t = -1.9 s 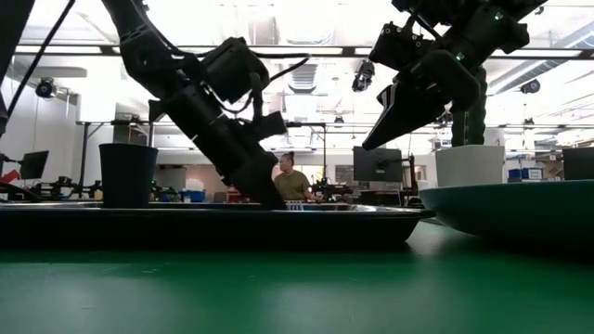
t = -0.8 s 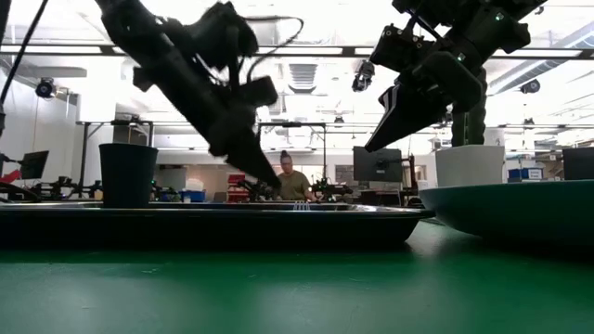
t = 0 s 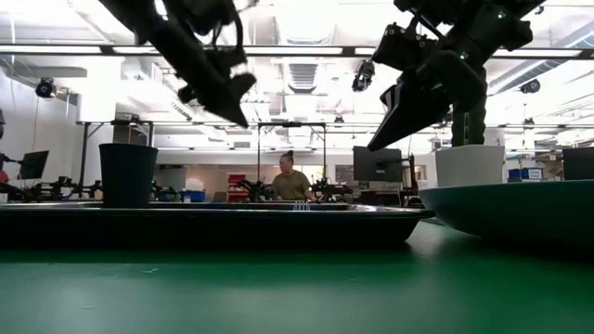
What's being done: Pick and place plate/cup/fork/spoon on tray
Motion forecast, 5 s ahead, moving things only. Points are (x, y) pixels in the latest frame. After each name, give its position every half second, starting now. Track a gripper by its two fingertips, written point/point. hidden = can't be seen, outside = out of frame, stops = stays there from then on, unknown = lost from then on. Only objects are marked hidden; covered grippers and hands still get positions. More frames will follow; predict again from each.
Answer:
metal spoon: hidden hidden hidden hidden hidden hidden hidden (233, 154) (207, 197) (202, 206) (213, 212)
left gripper: (245, 128)/(249, 126) (231, 184)/(237, 182) (230, 200)/(237, 198) (232, 205)/(239, 204) (233, 211)/(241, 210) (241, 188)/(248, 187) (250, 158)/(256, 156) (245, 159)/(252, 157) (219, 207)/(228, 205) (214, 216)/(224, 214) (215, 213)/(227, 210)
right gripper: (372, 151)/(368, 148) (380, 144)/(374, 140) stops

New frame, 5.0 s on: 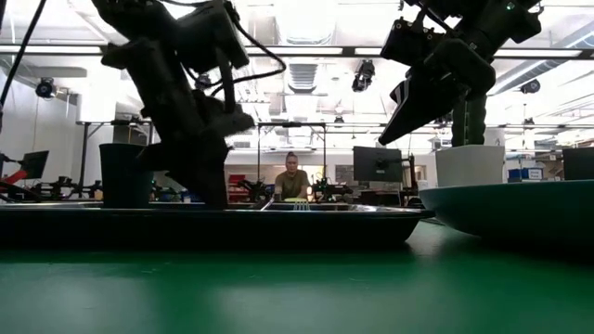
black metal tray: (210, 226) (210, 226) (218, 227) (224, 227) (225, 227) (227, 228) stops
teal plate: (543, 213) (543, 213) (554, 214) (561, 214) (562, 214) (566, 214) stops
metal fork: (302, 207) (302, 207) (308, 207) (312, 207) stops
metal spoon: (213, 212) (213, 212) (220, 212) (225, 212) (225, 212) (227, 212) (229, 212) (229, 212) (229, 212) (229, 212) (249, 211)
left gripper: (215, 213)/(227, 210) (121, 206)/(141, 200) (129, 218)/(147, 214) (145, 225)/(162, 222) (167, 222)/(183, 218) (180, 212)/(193, 208) (193, 203)/(203, 199) (235, 82)/(241, 79) (224, 55)/(228, 51) (214, 52)/(218, 48) (214, 52)/(218, 48)
right gripper: (383, 145)/(379, 140) (383, 145)/(379, 140) (383, 145)/(379, 140) (383, 145)/(379, 140) (380, 144)/(375, 139) (372, 142)/(367, 137) (364, 140)/(359, 134) (316, 132)/(310, 126) (263, 160)/(256, 153) (208, 208)/(202, 199) (237, 219)/(231, 214)

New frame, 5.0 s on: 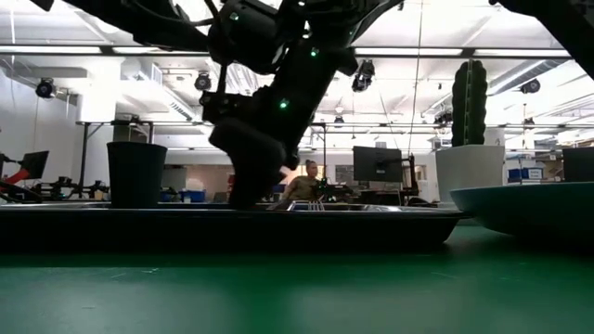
metal spoon: (249, 211) (289, 209) (296, 207) stops
right gripper: (237, 219)/(231, 214) (283, 214)/(278, 211) (308, 185)/(303, 182) (295, 196)/(291, 193) (294, 217)/(289, 213) (282, 203)/(275, 198) (265, 138)/(259, 132) (268, 104)/(262, 97) (329, 117)/(324, 112) (577, 119)/(590, 113) (592, 148)/(592, 137)

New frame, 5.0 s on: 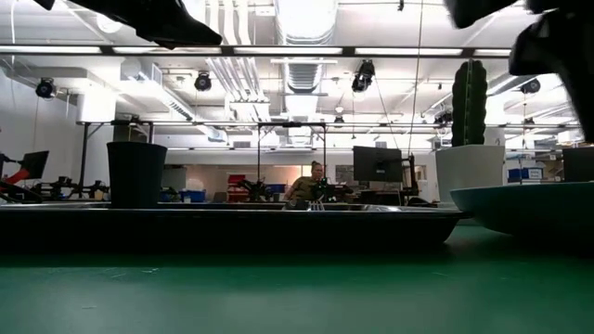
black metal tray: (230, 228) (230, 228) (222, 228) (214, 228) (207, 228) stops
teal plate: (570, 214) (570, 214) (526, 160) (482, 105) (407, 56) (250, 66) (137, 99) (104, 151) (100, 188) (102, 198) (102, 198)
left gripper: (219, 45)/(223, 40) (219, 45)/(223, 40) (219, 45)/(223, 40) (219, 45)/(223, 40) (219, 44)/(223, 39) (209, 25)/(212, 20) (199, 14)/(203, 10) stops
right gripper: (592, 148)/(592, 137) outside outside outside outside (287, 67)/(283, 54) (214, 106)/(211, 91) (186, 162)/(183, 147) (173, 199)/(169, 184) (194, 190)/(190, 177) (239, 159)/(232, 150)

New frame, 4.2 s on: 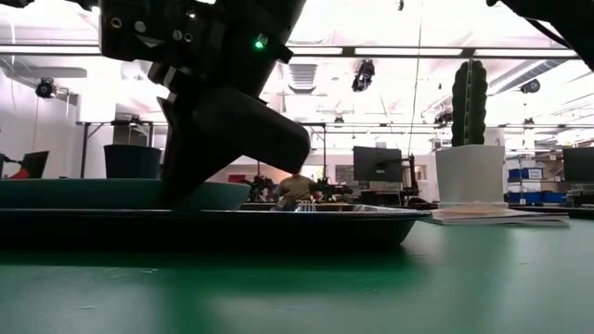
right gripper: (167, 209)/(164, 193) (212, 177)/(206, 166) (257, 146)/(249, 139) (282, 153)/(277, 148) (304, 196)/(300, 191) (291, 191)/(286, 186) (300, 200)/(295, 196) (297, 196)/(292, 191) (294, 191)/(289, 186) (286, 185)/(281, 181) (280, 186)/(275, 182)

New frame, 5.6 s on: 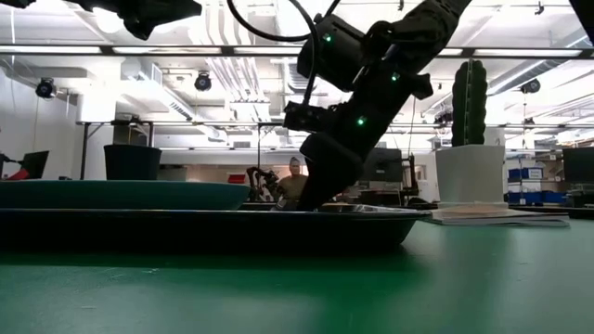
right gripper: (298, 217)/(293, 212) (307, 221)/(303, 216) (314, 218)/(310, 212) (321, 214)/(316, 207) (314, 209)/(309, 201) (304, 202)/(297, 195) (282, 200)/(276, 196) (280, 213)/(274, 207) (275, 211)/(269, 204) (275, 218)/(270, 212) (285, 220)/(280, 215)

